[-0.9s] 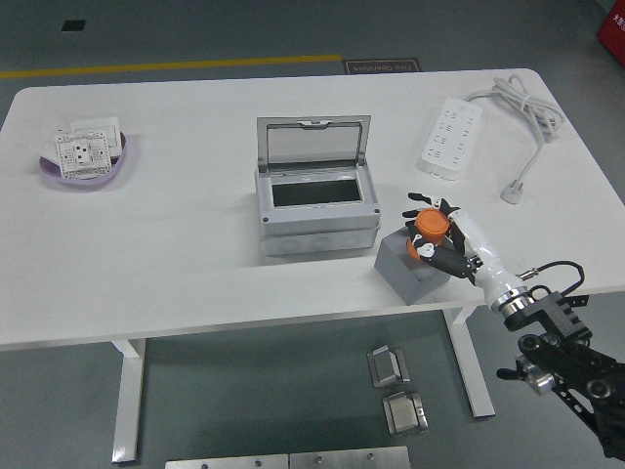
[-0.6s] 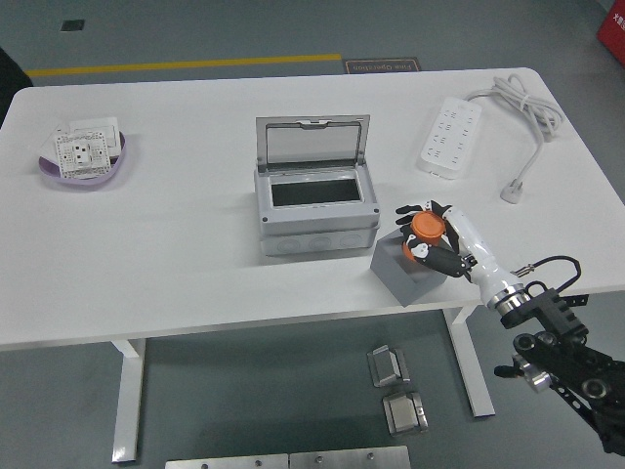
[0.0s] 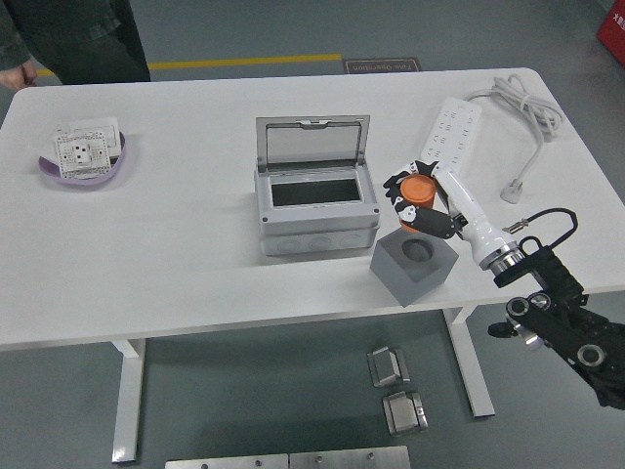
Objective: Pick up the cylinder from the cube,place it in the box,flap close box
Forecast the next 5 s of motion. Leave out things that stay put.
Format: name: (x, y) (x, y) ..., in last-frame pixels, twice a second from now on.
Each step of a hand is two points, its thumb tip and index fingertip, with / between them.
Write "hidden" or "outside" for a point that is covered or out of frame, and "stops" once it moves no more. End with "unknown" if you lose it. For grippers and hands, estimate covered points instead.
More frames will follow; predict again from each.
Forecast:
orange cylinder: (417, 202) (353, 163) (330, 149) (331, 162) (334, 168) (325, 189) (319, 191) (316, 192) (311, 192) (315, 200) (311, 202)
white and black robot hand: (394, 196)/(385, 186) (324, 168)/(316, 159) (293, 153)/(286, 149) (296, 169)/(289, 164) (297, 173)/(281, 158) (299, 184)/(279, 126) (299, 145)/(283, 79) (294, 107)/(280, 35) (296, 98)/(286, 33) (299, 122)/(297, 69) (290, 141)/(296, 96)
human hand on the left: (33, 77)/(27, 88) (122, 80)/(114, 89) (186, 53)/(183, 61) (191, 47)/(189, 55) (182, 65)/(179, 74) (186, 64)/(184, 73) (188, 63)/(186, 72) (188, 45)/(186, 53) (193, 34)/(191, 43) (187, 60)/(184, 68) (183, 59)/(181, 68)
human hand on the right: outside (303, 19)/(307, 25) (301, 106)/(309, 119) (305, 121)/(312, 140) (304, 114)/(313, 139) (307, 111)/(315, 138) (307, 114)/(314, 148) (302, 152)/(312, 178) (316, 166)/(329, 180) (342, 130)/(358, 141) (305, 124)/(311, 155)

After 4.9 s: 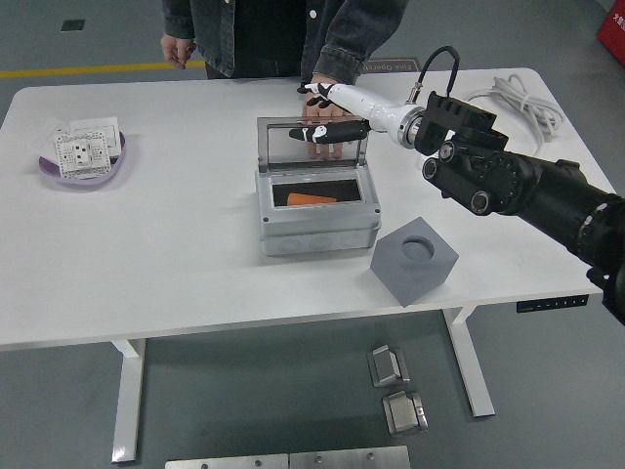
translucent box lid: (312, 142) (313, 152) (313, 161) (313, 174) (313, 183) stops
white and black robot hand: (290, 134)/(298, 90) (290, 168)/(290, 121) (289, 196)/(283, 146) (297, 208)/(291, 158) (314, 207)/(310, 155) (387, 170)/(390, 116) (511, 123)/(523, 73) outside outside outside (609, 107)/(623, 74)
human hand on the left: (183, 60)/(181, 68) (185, 55)/(183, 64) (186, 46)/(183, 54) (131, 20)/(127, 29) outside outside outside outside outside outside outside
human hand on the right: (305, 124)/(311, 156) (305, 122)/(311, 148) (304, 123)/(310, 142) (297, 129)/(310, 151) (184, 120)/(198, 135) outside outside outside outside outside outside

